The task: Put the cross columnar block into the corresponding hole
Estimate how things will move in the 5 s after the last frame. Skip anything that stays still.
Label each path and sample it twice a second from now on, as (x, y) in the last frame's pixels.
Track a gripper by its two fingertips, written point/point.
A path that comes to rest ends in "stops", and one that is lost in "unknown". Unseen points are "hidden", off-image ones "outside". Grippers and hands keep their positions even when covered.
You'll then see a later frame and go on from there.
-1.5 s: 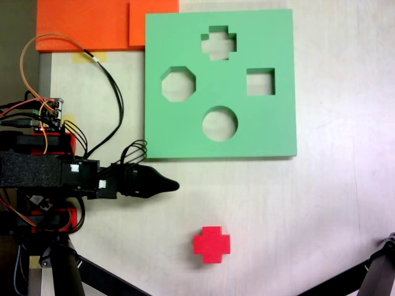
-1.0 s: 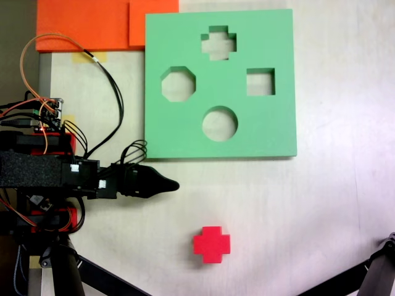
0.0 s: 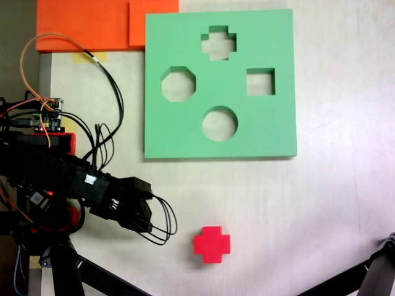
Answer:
red cross-shaped block: (212, 245) (212, 245) (212, 245) (212, 245) (212, 245) (210, 235) (209, 173) (209, 81) (204, 52) (208, 43) (211, 40)
gripper: (134, 197)/(158, 204) (142, 200)/(195, 216) (162, 208)/(221, 227) (164, 211)/(220, 230) (173, 216)/(213, 231) (172, 213)/(210, 226) (171, 171)/(211, 165) (177, 94)/(204, 63) (182, 67)/(202, 32) (188, 62)/(208, 27) (193, 54)/(211, 19)

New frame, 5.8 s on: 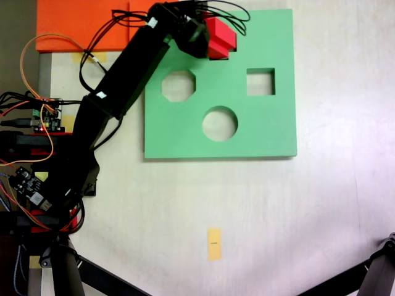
gripper: (193, 55)/(211, 21) (195, 57)/(213, 23) (202, 58)/(221, 24) (201, 56)/(219, 22) (195, 49)/(212, 14) (186, 47)/(202, 11) (188, 53)/(205, 18) (193, 57)/(211, 23) (207, 56)/(226, 23) (201, 49)/(219, 13) (186, 54)/(204, 18)

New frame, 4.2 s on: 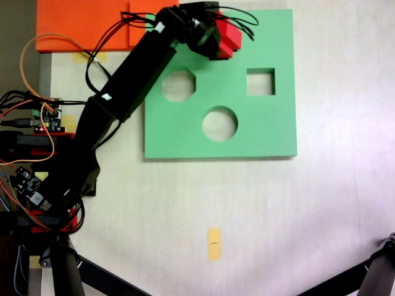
red cross-shaped block: (220, 35) (214, 36) (209, 36) (205, 37) (210, 34) (214, 32) (217, 30) (218, 31) (218, 34) stops
gripper: (207, 56)/(226, 23) (190, 46)/(207, 9) (188, 56)/(206, 20) (197, 53)/(215, 18) (203, 54)/(222, 20) (207, 46)/(225, 11) (208, 46)/(226, 11) (209, 51)/(228, 17) (208, 53)/(227, 19) (205, 50)/(223, 16) (198, 50)/(216, 15)

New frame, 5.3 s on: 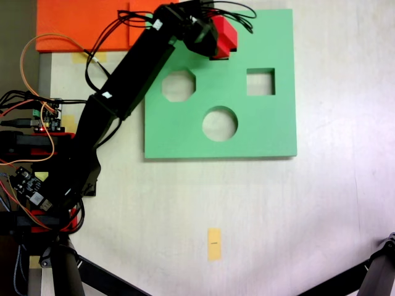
gripper: (199, 49)/(217, 14) (204, 55)/(223, 21) (200, 53)/(218, 18) (195, 50)/(213, 15) (195, 54)/(213, 19) (200, 57)/(219, 24) (199, 69)/(225, 27) (180, 86)/(213, 38) (165, 178)/(199, 175) (155, 184)/(171, 184) (145, 182)/(164, 182)

